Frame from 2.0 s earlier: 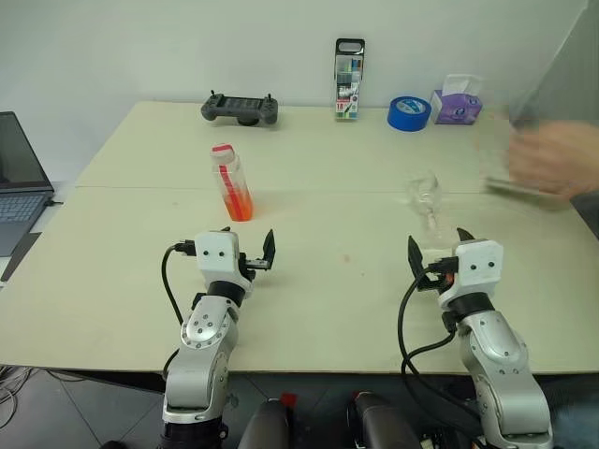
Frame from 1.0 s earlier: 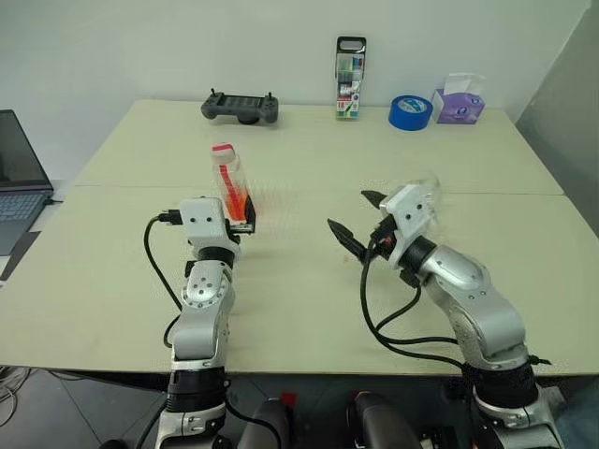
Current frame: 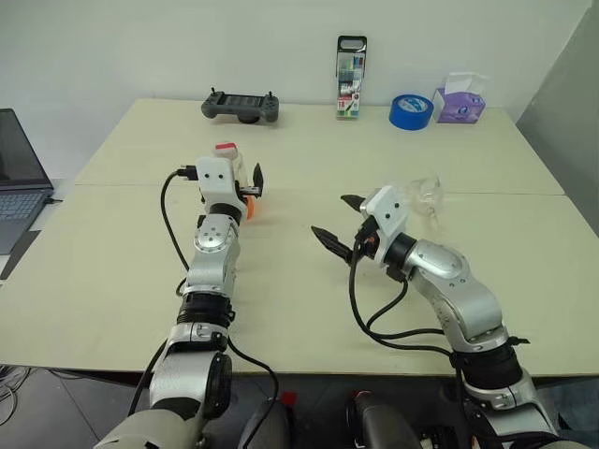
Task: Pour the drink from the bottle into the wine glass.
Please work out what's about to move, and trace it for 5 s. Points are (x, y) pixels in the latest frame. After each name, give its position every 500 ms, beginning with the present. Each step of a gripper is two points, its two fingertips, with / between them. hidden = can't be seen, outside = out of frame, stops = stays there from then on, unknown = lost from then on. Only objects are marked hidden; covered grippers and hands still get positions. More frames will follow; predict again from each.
clear bottle with orange drink: (232, 184) (232, 184) (234, 182) (291, 203) (330, 229) (334, 233) (335, 236) (339, 237) (349, 238) (352, 234) (355, 230)
bottle cap with red stripe: (223, 152) (223, 152) (223, 150) (287, 171) (333, 195) (337, 199) (338, 202) (343, 204) (354, 204) (357, 200) (360, 198)
left gripper: (218, 164)/(258, 163) (213, 161)/(254, 159) (214, 161)/(241, 159) (280, 180)/(308, 188) (323, 205)/(344, 224) (327, 209)/(348, 227) (328, 210)/(350, 228) (335, 210)/(358, 229) (347, 209)/(371, 228) (348, 206)/(371, 226) (350, 203)/(374, 223)
right gripper: (311, 226)/(340, 196) (309, 233)/(337, 204) (310, 233)/(339, 202) (340, 178)/(379, 154) (313, 193)/(351, 170) (311, 203)/(349, 180) (321, 200)/(342, 188) (328, 206)/(343, 190) (342, 211)/(352, 188) (338, 206)/(365, 181) (338, 195)/(363, 186)

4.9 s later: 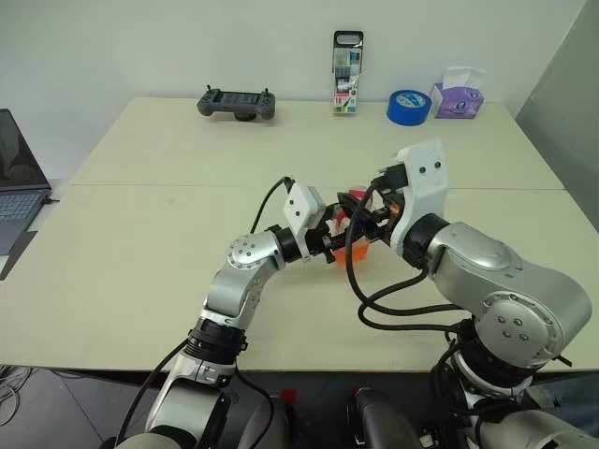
clear bottle with orange drink: (354, 230) (359, 232) (360, 229) (362, 225) (362, 223) (365, 222) (364, 217) (368, 217) (371, 217) (374, 218) (376, 219)
bottle cap with red stripe: (358, 197) (364, 200) (363, 196) (366, 193) (366, 190) (369, 188) (367, 183) (372, 184) (376, 184) (380, 185) (383, 185)
left gripper: (349, 203)/(373, 223) (355, 205)/(379, 226) (356, 204)/(379, 223) (359, 199)/(383, 218) (359, 198)/(383, 216) (362, 197)/(385, 215) (360, 192)/(384, 210) (363, 193)/(387, 212) (366, 194)/(390, 212) (369, 194)/(393, 212) (372, 194)/(396, 212)
right gripper: (337, 194)/(363, 186) (343, 202)/(361, 186) (344, 211)/(353, 182) (339, 214)/(368, 182) (342, 199)/(378, 179) (350, 192)/(378, 179) (353, 195)/(369, 174) (343, 196)/(355, 160) (344, 187)/(367, 155) (351, 181)/(385, 157) (358, 181)/(402, 161)

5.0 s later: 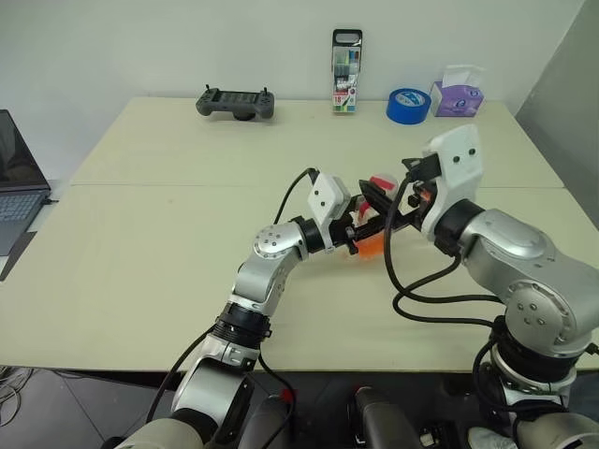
clear bottle with orange drink: (376, 219) (373, 219) (370, 219) (368, 219) (363, 222) (351, 215) (317, 199) (248, 181) (224, 179) (221, 180) (220, 181)
bottle cap with red stripe: (383, 185) (379, 186) (376, 186) (388, 189) (451, 211) (485, 255) (463, 270) hidden hidden hidden hidden
left gripper: (372, 194)/(396, 212) (368, 194)/(392, 213) (364, 194)/(388, 213) (362, 194)/(387, 213) (359, 196)/(383, 215) (347, 189)/(371, 205) (309, 176)/(335, 187) (234, 160)/(260, 162) (207, 162)/(236, 164) (202, 172)/(237, 174) (206, 189)/(244, 193)
right gripper: (358, 181)/(402, 161) (357, 184)/(396, 166) (356, 188)/(390, 171) (369, 192)/(394, 179) (432, 210)/(458, 201) (471, 256)/(499, 248) (424, 255)/(460, 245) (312, 218)/(346, 197) (287, 206)/(321, 185) (288, 208)/(321, 187) (306, 195)/(340, 175)

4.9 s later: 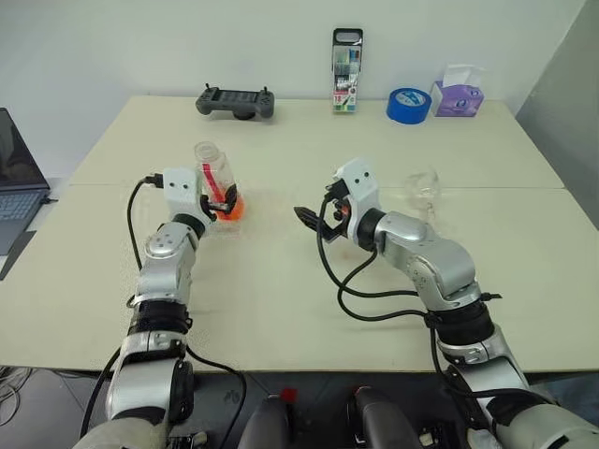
clear wine glass: (427, 206) (427, 206) (427, 206) (427, 206) (430, 205) (417, 174) (350, 147) (307, 165) (311, 180) (324, 188) (338, 200)
left gripper: (196, 181)/(235, 183) (245, 217)/(280, 232) (308, 223)/(341, 248) (331, 229)/(363, 258) (325, 236)/(357, 265) (324, 232)/(358, 261) (317, 222)/(350, 251) (300, 221)/(334, 246) (269, 222)/(304, 241) (263, 228)/(297, 245) (266, 231)/(299, 249)
right gripper: (294, 208)/(327, 187) (354, 144)/(392, 127) (399, 165)/(431, 147) (413, 204)/(442, 185) (420, 210)/(444, 196) (413, 185)/(426, 179) (347, 167)/(357, 161) (305, 185)/(314, 180) (309, 197)/(318, 192) (322, 204)/(330, 200) (333, 216)/(342, 212)

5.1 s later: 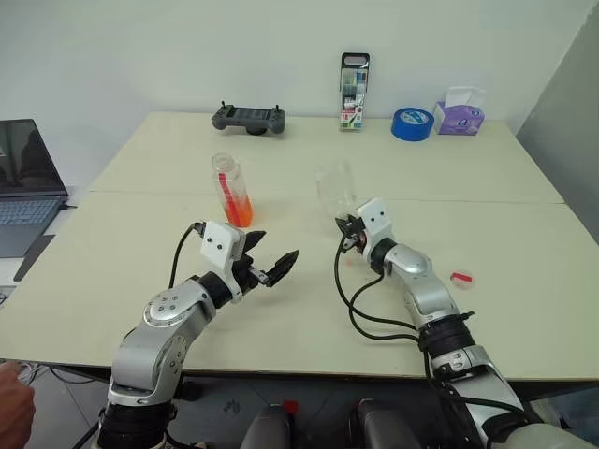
clear bottle with orange drink: (220, 181) (220, 181) (220, 181) (220, 181) (220, 181) (220, 181) (220, 181) (220, 181) (223, 181) (225, 181) (239, 167)
clear wine glass: (341, 202) (358, 214) (349, 203) (325, 195) stops
left gripper: (267, 231)/(299, 250) (271, 233)/(304, 252) (275, 229)/(307, 249) (275, 236)/(307, 257) (273, 235)/(305, 254) (260, 228)/(295, 245) (210, 208)/(253, 217) (192, 189)/(234, 191) (200, 176)/(237, 177) (207, 163)/(239, 163) (229, 153)/(252, 145)
right gripper: (335, 219)/(344, 214) (343, 229)/(352, 225) (336, 221)/(344, 217) (313, 211)/(322, 208) (310, 219)/(322, 212) (312, 242)/(337, 220) (352, 230)/(376, 196) (346, 139)/(374, 93) (345, 147)/(374, 106) (344, 156)/(373, 118) (349, 172)/(381, 136)

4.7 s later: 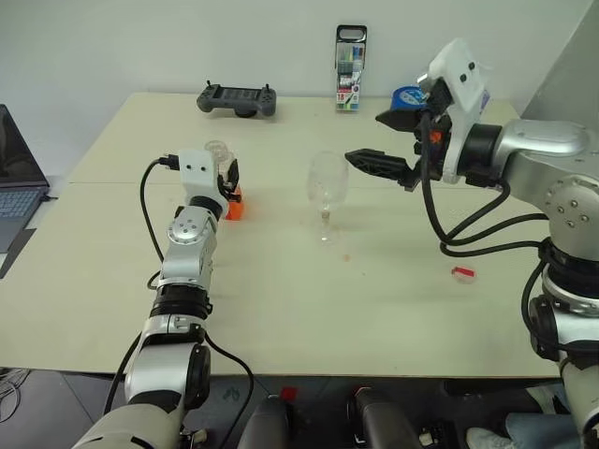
clear bottle with orange drink: (226, 181) (248, 159) (270, 137) (279, 116) (281, 120) (280, 119) (281, 117) (284, 117) (285, 116) (277, 117) (243, 142)
left gripper: (209, 160)/(236, 158) (243, 149)/(264, 136) (278, 138)/(291, 114) (296, 126)/(306, 95) (296, 136)/(312, 106) (295, 136)/(312, 106) (297, 134)/(313, 105) (301, 135)/(317, 105) (301, 132)/(317, 102) (284, 116)/(305, 103) (233, 118)/(262, 125)
right gripper: (344, 155)/(375, 118) (351, 183)/(385, 147) (358, 211)/(395, 177) (362, 227)/(402, 195) (363, 226)/(402, 195) (363, 223)/(402, 191) (363, 225)/(400, 192) (361, 228)/(398, 194) (360, 229)/(396, 195) (350, 213)/(387, 176) (318, 185)/(355, 148)

